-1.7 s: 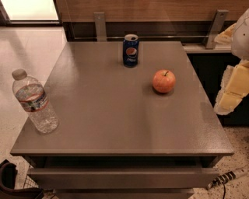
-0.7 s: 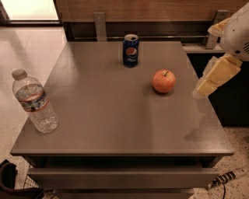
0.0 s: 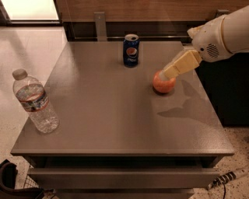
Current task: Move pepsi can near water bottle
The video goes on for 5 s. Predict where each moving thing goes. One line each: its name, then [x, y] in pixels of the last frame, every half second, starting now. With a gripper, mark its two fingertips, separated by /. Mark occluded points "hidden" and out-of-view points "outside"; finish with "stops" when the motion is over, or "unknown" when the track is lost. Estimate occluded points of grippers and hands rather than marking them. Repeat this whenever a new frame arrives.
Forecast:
blue Pepsi can: [131, 51] [131, 51] [131, 51] [131, 51] [131, 51] [131, 51] [131, 51] [131, 50] [131, 48] [132, 46] [132, 44]
robot gripper: [161, 77]/[188, 32] [151, 70]/[177, 32] [140, 64]/[167, 31] [130, 57]/[158, 30] [125, 55]/[152, 31] [121, 54]/[146, 34] [118, 54]/[142, 37] [120, 49]/[129, 41] [121, 46]/[127, 40] [122, 43]/[127, 37] [122, 40]/[128, 35]

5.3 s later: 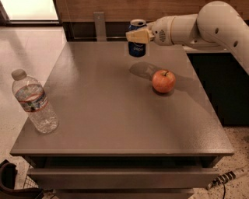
blue Pepsi can: [137, 38] [140, 40] [139, 50] [130, 64] [117, 75] [106, 83] [95, 90] [85, 101] [81, 106] [77, 112] [74, 113]
robot gripper: [127, 35]/[133, 29] [128, 38]/[135, 31] [126, 48]/[133, 40] [117, 64]/[125, 53] [103, 76]/[112, 65] [92, 85]/[101, 72] [80, 94]/[89, 79] [69, 105]/[78, 90] [64, 111]/[74, 95] [60, 117]/[70, 101] [58, 119]/[68, 103]

